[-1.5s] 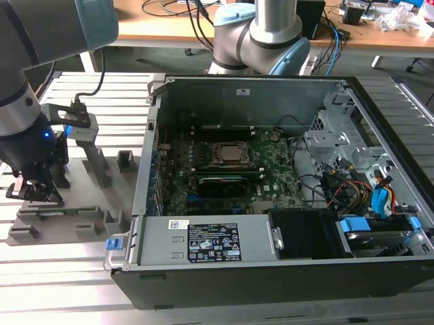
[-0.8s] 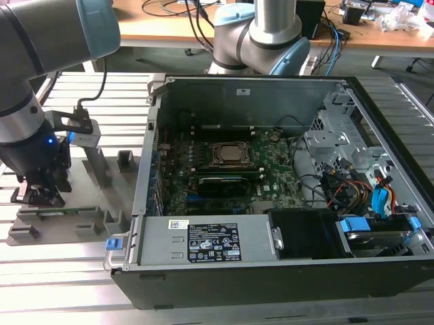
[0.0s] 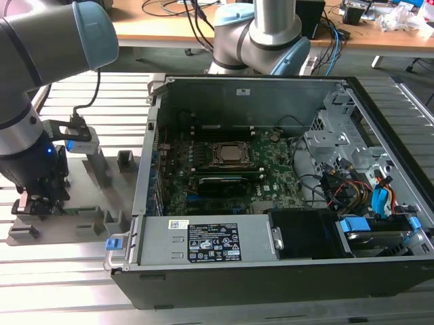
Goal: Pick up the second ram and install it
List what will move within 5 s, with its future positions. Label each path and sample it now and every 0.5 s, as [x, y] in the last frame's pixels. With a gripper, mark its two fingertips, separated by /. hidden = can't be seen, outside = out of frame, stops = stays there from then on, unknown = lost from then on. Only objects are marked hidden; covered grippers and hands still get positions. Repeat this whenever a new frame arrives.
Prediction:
green RAM stick: [59, 213] [59, 213] [59, 213] [59, 213] [59, 213] [59, 213] [60, 213] [60, 213] [60, 213] [55, 209] [52, 205]
gripper: [68, 206]/[63, 219] [70, 209]/[66, 222] [69, 212]/[65, 225] [74, 212]/[70, 225] [70, 213]/[66, 225] [69, 217]/[68, 221] [69, 218]/[68, 220] [69, 218]/[68, 220] [69, 218]/[68, 220] [68, 217]/[67, 219] [64, 212]/[64, 214]

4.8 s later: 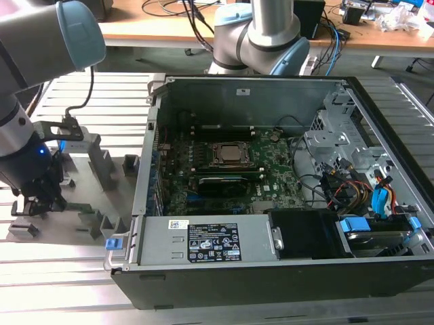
green RAM stick: [53, 207] [50, 203] [48, 199] [46, 196] [43, 192] [41, 190] [39, 188] [37, 184] [35, 181] [33, 179] [29, 173]
gripper: [66, 214]/[65, 216] [63, 210]/[62, 212] [60, 207]/[60, 209] [57, 203]/[57, 205] [56, 200]/[55, 203] [54, 198]/[53, 200] [52, 196]/[52, 198] [50, 193]/[49, 195] [48, 190]/[47, 192] [46, 187]/[45, 189] [43, 183]/[42, 185]

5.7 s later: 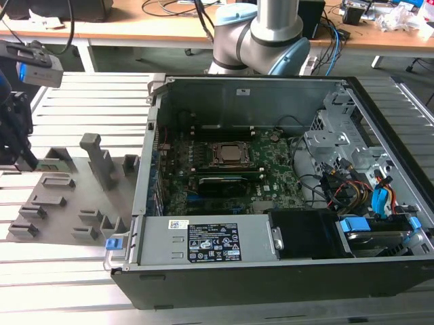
green RAM stick: [22, 164] [19, 159] [15, 153] [12, 148] [8, 143] [4, 136] [1, 129] [0, 123] [0, 113] [0, 107] [0, 107]
gripper: [38, 177]/[37, 179] [34, 172]/[33, 174] [31, 167]/[30, 170] [28, 163]/[27, 166] [24, 158]/[23, 160] [21, 153]/[19, 155] [16, 146]/[14, 148] [12, 141]/[10, 143] [6, 133]/[5, 135] [6, 127]/[5, 129] [6, 127]/[5, 129]

